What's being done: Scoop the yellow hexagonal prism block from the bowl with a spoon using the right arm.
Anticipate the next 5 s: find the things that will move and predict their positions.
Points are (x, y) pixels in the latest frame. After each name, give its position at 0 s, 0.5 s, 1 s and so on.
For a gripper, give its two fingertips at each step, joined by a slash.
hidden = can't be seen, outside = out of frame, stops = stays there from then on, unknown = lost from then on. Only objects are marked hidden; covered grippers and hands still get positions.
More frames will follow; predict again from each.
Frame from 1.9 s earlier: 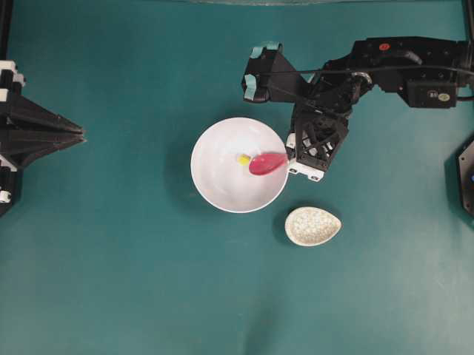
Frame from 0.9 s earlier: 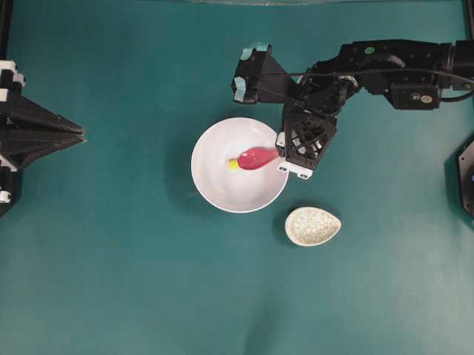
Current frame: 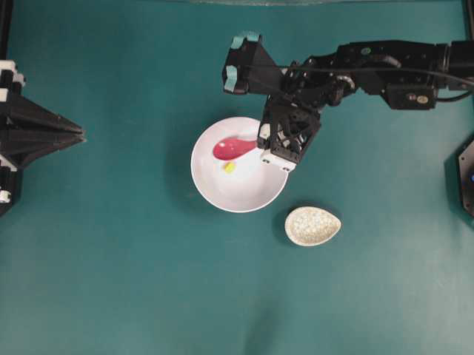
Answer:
red spoon: (245, 146) (251, 138) (265, 134) (287, 148) (290, 168) (288, 174) (278, 176) (269, 174) (260, 172) (247, 166) (232, 158)
yellow hexagonal block: (229, 167) (229, 167) (229, 167) (229, 167) (229, 167) (229, 167) (229, 167) (229, 167) (229, 167) (220, 162) (203, 153)
robot's right gripper: (258, 147)/(264, 125) (259, 133)/(265, 109) (283, 138)/(289, 113) (311, 151)/(315, 126) (307, 175)/(312, 151) (302, 181)/(308, 157) (292, 183)/(299, 160) (282, 179)/(289, 157) (271, 176)/(278, 154) (260, 170)/(267, 147) (243, 161)/(250, 138)

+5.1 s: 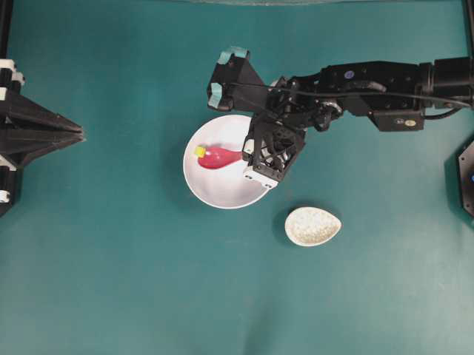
red spoon: (230, 157) (227, 156) (224, 156) (226, 154) (231, 149) (265, 154) (300, 171) (318, 202) (330, 222) stops
yellow hexagonal block: (200, 152) (195, 150) (204, 161) (247, 188) (238, 188) stops
white bowl: (231, 161) (226, 160) (226, 166) (230, 177) stops
robot's right gripper: (243, 160)/(250, 138) (242, 163)/(249, 141) (242, 165)/(249, 143) (243, 161)/(249, 145) (250, 155)/(254, 137) (284, 157)/(288, 139) (331, 185)/(333, 166) (349, 221)/(349, 203) (352, 230)/(353, 213) (354, 228)/(357, 211) (353, 234)/(358, 206)

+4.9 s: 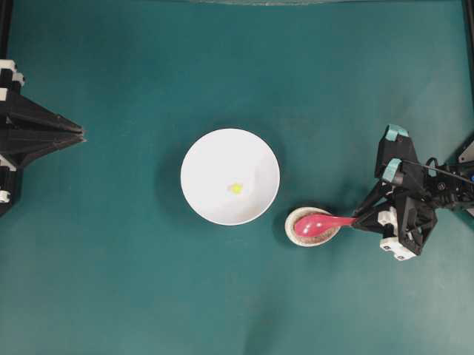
red spoon: (333, 223) (334, 223) (334, 223) (335, 223) (335, 224) (335, 224) (335, 225) (325, 210) (313, 191) (302, 167) (291, 170)
robot's right gripper: (354, 232)/(357, 208) (352, 238)/(355, 206) (361, 240)/(356, 204) (367, 236)/(359, 200) (360, 238)/(353, 203) (359, 238)/(353, 203) (359, 234)/(354, 209) (357, 228)/(352, 203) (335, 200)/(335, 174) (325, 174)/(327, 148) (314, 180)/(317, 154)

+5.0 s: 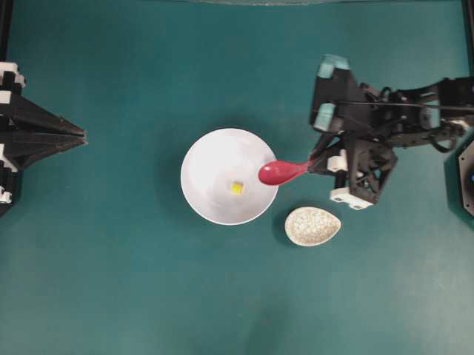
red spoon: (291, 170) (280, 176) (269, 179) (266, 183) (262, 186) (256, 183) (249, 180) (241, 179) (233, 177) (223, 170) (216, 163)
yellow hexagonal block: (236, 188) (236, 188) (236, 188) (236, 188) (236, 187) (232, 184) (224, 181) (215, 178) (206, 176) (195, 168) (186, 160)
white bowl: (230, 177) (230, 177) (230, 177) (230, 177) (230, 177) (230, 177) (230, 177) (230, 177) (230, 177) (221, 174) (213, 171)
robot's right gripper: (314, 180)/(317, 154) (301, 180)/(306, 155) (288, 181)/(293, 156) (284, 185)/(289, 160) (280, 184)/(285, 160) (272, 186)/(276, 162) (262, 180)/(267, 156) (253, 177)/(257, 153) (244, 174)/(249, 151) (236, 170)/(241, 147) (227, 165)/(233, 142)

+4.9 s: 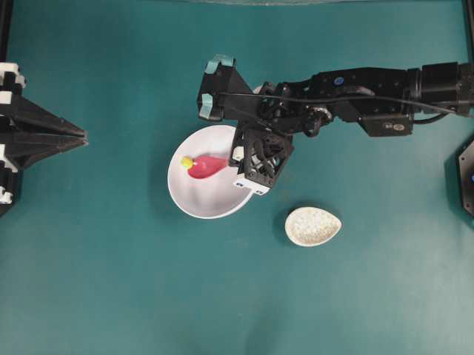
red spoon: (216, 164) (215, 160) (216, 159) (218, 160) (220, 160) (228, 163) (234, 168) (239, 170) (244, 168) (249, 167) (256, 150)
yellow hexagonal block: (187, 162) (185, 153) (188, 151) (192, 150) (195, 150) (203, 160) (208, 171) (211, 172) (215, 170) (219, 167) (226, 150)
white bowl: (214, 172) (210, 167) (210, 170) (212, 177) (214, 183) (217, 188) stops
robot's right gripper: (229, 166)/(234, 143) (228, 165)/(234, 142) (226, 167)/(233, 144) (228, 166)/(234, 143) (233, 165)/(238, 142) (245, 168)/(250, 144) (248, 174)/(253, 150) (254, 179)/(259, 155) (264, 182)/(268, 157) (272, 178)/(276, 151) (284, 160)/(287, 133)

